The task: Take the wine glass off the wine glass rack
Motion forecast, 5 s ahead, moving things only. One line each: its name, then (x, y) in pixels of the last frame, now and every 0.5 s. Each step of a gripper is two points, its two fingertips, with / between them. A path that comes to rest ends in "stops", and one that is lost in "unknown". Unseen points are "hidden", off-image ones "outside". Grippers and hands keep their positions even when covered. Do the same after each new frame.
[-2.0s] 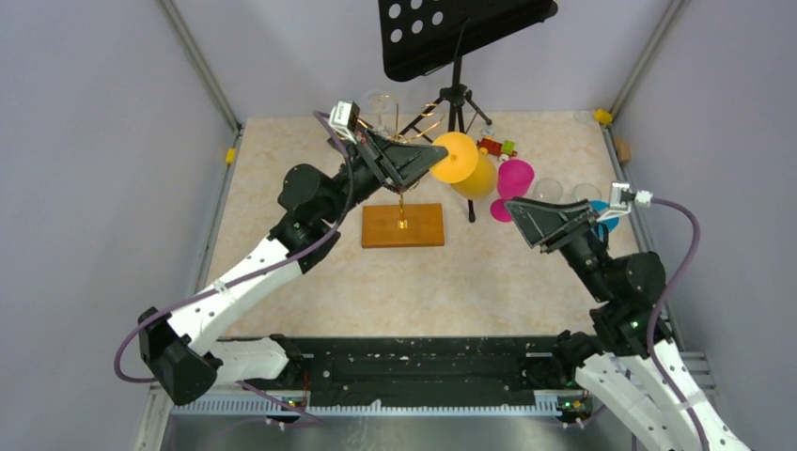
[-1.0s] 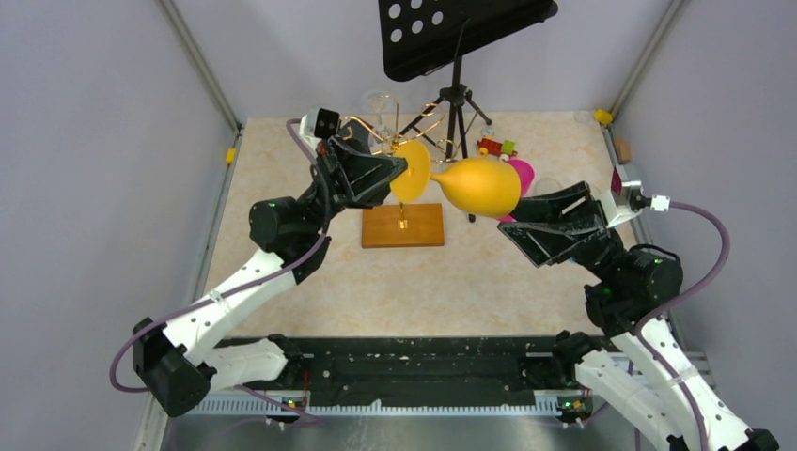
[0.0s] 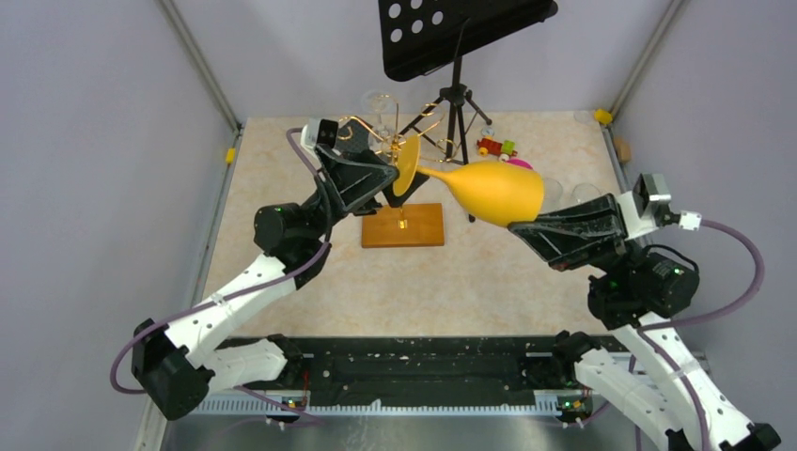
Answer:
yellow plastic wine glass: (476, 188) (510, 185) (542, 186) (544, 232) (549, 239) stops
robot's left gripper: (425, 171)/(396, 168) (398, 171)/(384, 174) (383, 170)/(396, 176) (370, 176)/(389, 185) (354, 177)/(378, 185) (355, 177)/(379, 183) (347, 172)/(374, 176) (312, 118)/(348, 109) (329, 107)/(355, 98) (345, 102)/(368, 93) (360, 97)/(368, 87)
robot's right gripper: (512, 218)/(512, 217) (576, 155)/(576, 155) (546, 196)/(547, 196) (534, 231)/(535, 231) (538, 238)/(539, 237) (538, 239)/(539, 238) (532, 234)/(548, 231) (539, 196)/(557, 196) (545, 185)/(559, 185) (543, 190)/(557, 191) (541, 195)/(552, 195)

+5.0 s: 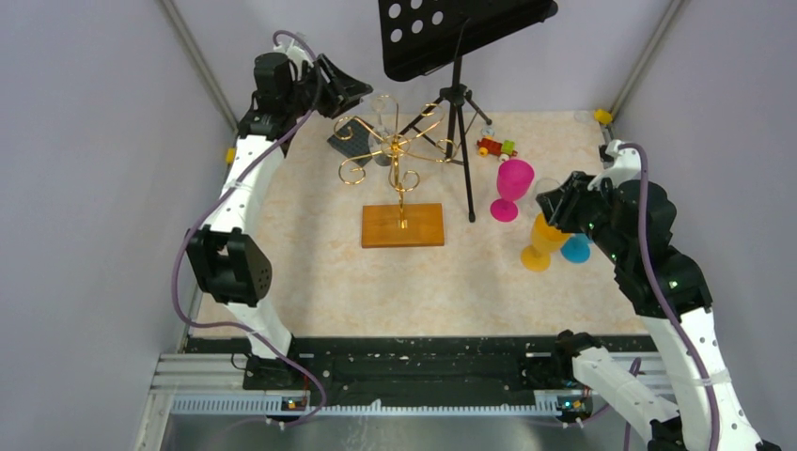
clear wine glass: (381, 121) (381, 121) (383, 114) (384, 111) (390, 117) (378, 123) (344, 130) (304, 139) (314, 196) (352, 242) (398, 249)
robot's left gripper: (362, 97)/(370, 87) (372, 96)/(372, 96) (374, 90)/(374, 90) (376, 83)/(376, 83) (383, 88)/(383, 88) (372, 95)/(372, 95) (335, 82)/(335, 82) (293, 109)/(293, 109) (305, 173)/(305, 173) (341, 221)/(341, 221) (394, 232)/(394, 232)
robot's right gripper: (541, 195)/(552, 195) (537, 196)/(547, 197) (537, 197)/(546, 197) (535, 198)/(545, 199) (536, 199)/(545, 200) (536, 200)/(545, 200) (535, 201)/(546, 201) (515, 207)/(532, 206) (496, 210)/(509, 208) (485, 218)/(492, 217) (468, 228)/(475, 223)

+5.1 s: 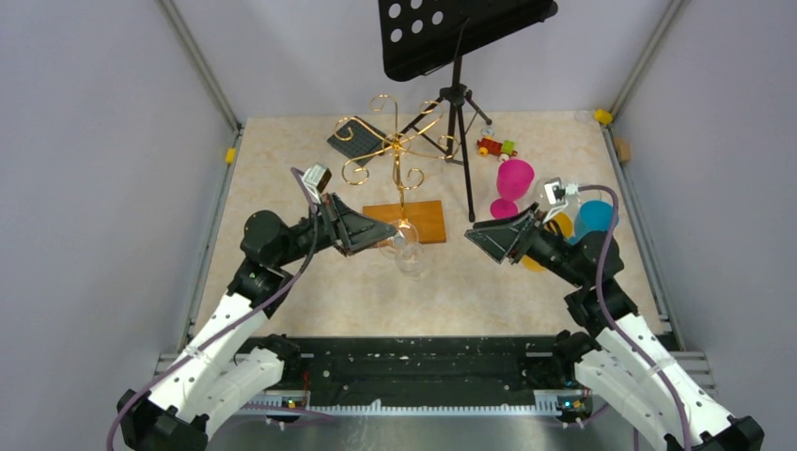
clear wine glass: (405, 249) (422, 244) (436, 253) (438, 253) (462, 238) (493, 212) (484, 204) (487, 200) (482, 195) (476, 190) (479, 188)
robot's left gripper: (395, 227)/(395, 227) (405, 216)/(405, 216) (423, 225)/(423, 225) (423, 224)/(423, 223) (413, 222)/(406, 209) (436, 232)/(432, 214) (439, 224)/(427, 212) (441, 211)/(426, 201) (440, 196)/(439, 195) (440, 192)/(438, 191) (454, 181)/(453, 181)
robot's right gripper: (467, 230)/(474, 224) (455, 234)/(459, 215) (424, 255)/(427, 234) (423, 254)/(423, 252) (455, 219)/(455, 217) (494, 185)/(495, 184) (492, 177)/(492, 176) (500, 176)/(500, 174) (496, 179)/(496, 178) (489, 199)/(489, 175) (493, 218)/(500, 195)

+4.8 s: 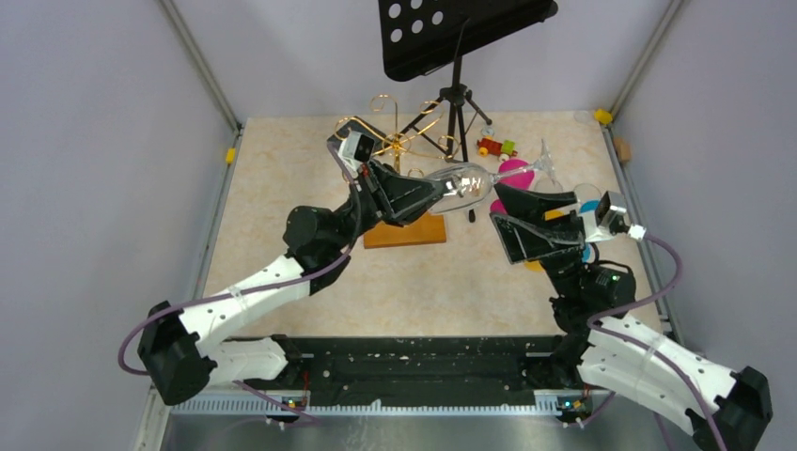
clear wine glass: (479, 182) (479, 197) (487, 219) (498, 232) (502, 232) (508, 234) stops
robot's left gripper: (446, 184)/(444, 183) (457, 193)/(457, 192) (480, 234)/(482, 235) (497, 251)/(499, 252) (502, 250)/(504, 252) (508, 251)/(509, 253) (506, 239)/(517, 252) (511, 219)/(533, 246) (427, 201)/(464, 227) (304, 211)/(346, 221) (243, 216)/(286, 214)
robot's right gripper: (495, 210)/(498, 184) (489, 252)/(496, 226) (567, 214)/(583, 214) (604, 220)/(620, 226) (629, 222)/(644, 229) (620, 224)/(635, 230) (618, 224)/(632, 230) (614, 224)/(633, 231) (617, 224)/(648, 235) (628, 222)/(661, 235) (681, 227)/(710, 246)

